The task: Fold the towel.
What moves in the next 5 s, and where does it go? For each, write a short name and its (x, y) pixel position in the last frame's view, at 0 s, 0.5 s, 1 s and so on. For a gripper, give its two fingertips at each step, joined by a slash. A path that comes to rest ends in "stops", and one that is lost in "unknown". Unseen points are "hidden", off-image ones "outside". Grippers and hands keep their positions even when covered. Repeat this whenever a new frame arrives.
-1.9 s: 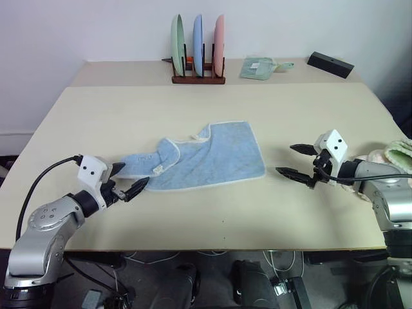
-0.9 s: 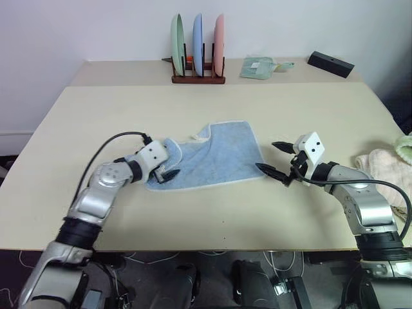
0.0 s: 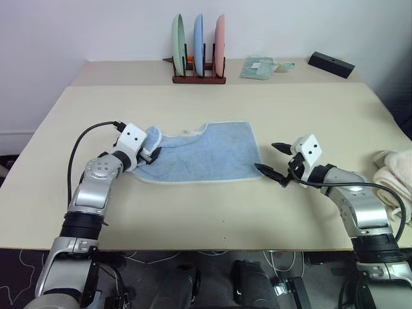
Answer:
light blue towel: (196, 154) (195, 152) (193, 158) (192, 159) (191, 159) (191, 159) (192, 160) (184, 166) (181, 167) (192, 166) (193, 167)
cream towels: (397, 181) (398, 182) (398, 182) (398, 182) (399, 180) (403, 186) (404, 184) (402, 171) (397, 171) (400, 172) (398, 176)
left gripper: (145, 137)/(161, 147) (150, 134)/(156, 137) (147, 169)/(149, 170) (141, 166)/(154, 177) (147, 160)/(162, 172) (151, 156)/(156, 159) (144, 166)/(145, 168) (141, 204)/(142, 206) (145, 203)/(146, 205) (162, 191)/(162, 192) (174, 189)/(174, 191)
right gripper: (271, 144)/(254, 164) (270, 143)/(253, 163) (269, 143)/(253, 164) (269, 144)/(252, 164) (268, 144)/(251, 165) (267, 145)/(251, 165) (265, 130)/(250, 153) (246, 121)/(230, 138) (235, 133)/(228, 142) (276, 164)/(276, 166) (251, 127)/(236, 140)

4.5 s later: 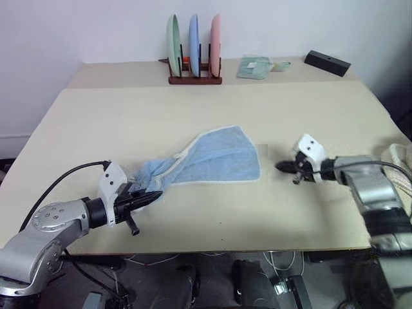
light blue towel: (192, 166) (193, 167) (193, 167) (204, 172) (217, 178) (220, 179) (221, 178) (210, 105) (208, 139) (207, 165) (205, 166)
left gripper: (162, 191)/(162, 192) (174, 189)/(174, 191) (173, 188)/(173, 190) (173, 181)/(173, 183) (173, 173)/(173, 175) (171, 171)/(172, 173) (166, 168)/(167, 170) (128, 66)/(130, 68) (139, 130)/(140, 132) (138, 174)/(139, 176) (133, 167)/(133, 169)
right gripper: (276, 164)/(276, 166) (251, 127)/(236, 140) (240, 141)/(237, 145) (260, 142)/(254, 148) (287, 140)/(276, 150) (287, 150)/(277, 157) (276, 160)/(274, 163) (300, 80)/(299, 82) (292, 122)/(292, 123) (295, 149)/(294, 151) (290, 147)/(289, 149)

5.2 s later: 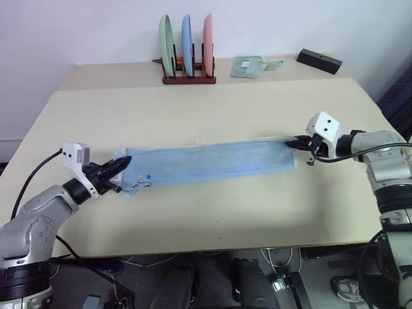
light blue towel: (205, 164) (209, 166) (209, 165) (210, 164) (209, 162) (207, 163) (206, 163) (229, 160) (235, 164) stops
left gripper: (131, 156)/(131, 158) (136, 165)/(137, 167) (160, 162)/(165, 170) (184, 158)/(193, 173) (198, 159)/(210, 177) (186, 164)/(198, 179) (189, 161)/(201, 176) (188, 160)/(201, 175) (189, 157)/(202, 173) (184, 162)/(197, 176) (185, 171)/(200, 183)
right gripper: (285, 142)/(285, 144) (277, 144)/(277, 145) (276, 151)/(277, 154) (275, 158)/(277, 162) (279, 156)/(281, 162) (283, 164)/(287, 170) (272, 148)/(283, 163) (306, 148)/(308, 151) (267, 154)/(268, 156) (256, 167)/(245, 185) (266, 136)/(263, 140)

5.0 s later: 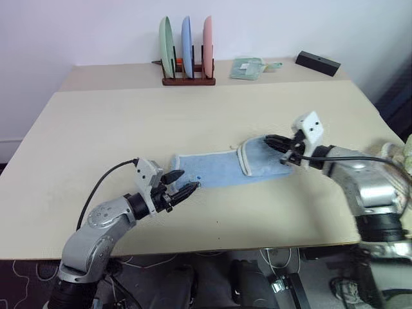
light blue towel: (233, 165) (232, 165) (232, 165) (229, 167) (202, 165) (204, 163) (219, 166) (219, 165) (218, 165) (220, 166) (221, 167)
left gripper: (185, 171)/(200, 183) (179, 188)/(194, 196) (170, 194)/(188, 189) (182, 174)/(187, 168) (147, 167)/(149, 164) (186, 151)/(187, 153) (242, 164)/(248, 170) (234, 155)/(245, 164) (208, 146)/(211, 149) (204, 156)/(205, 158) (202, 163)/(203, 165)
right gripper: (266, 136)/(263, 140) (254, 153)/(254, 155) (259, 128)/(244, 150) (248, 139)/(234, 164) (254, 141)/(239, 165) (263, 137)/(247, 158) (275, 132)/(256, 151) (264, 136)/(250, 150) (233, 144)/(230, 148) (232, 164)/(232, 166) (239, 165)/(239, 167)

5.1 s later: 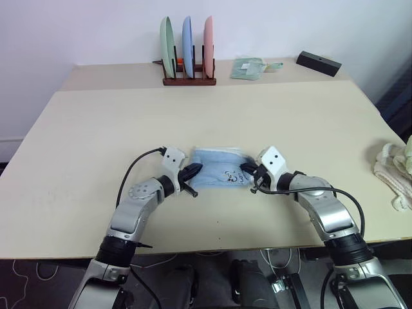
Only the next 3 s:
light blue towel: (221, 167) (223, 166) (217, 166) (246, 147) (300, 137) (329, 141) (327, 143)
left gripper: (202, 164)/(202, 166) (181, 154)/(182, 156) (176, 159)/(178, 161) (180, 161)/(181, 164) (185, 163)/(186, 165) (184, 163)/(185, 164) (171, 162)/(172, 164)
right gripper: (241, 165)/(240, 167) (242, 164)/(243, 169) (227, 169)/(230, 173) (257, 145)/(259, 149) (307, 139)/(309, 142) (325, 138)/(319, 145) (304, 116)/(282, 134)

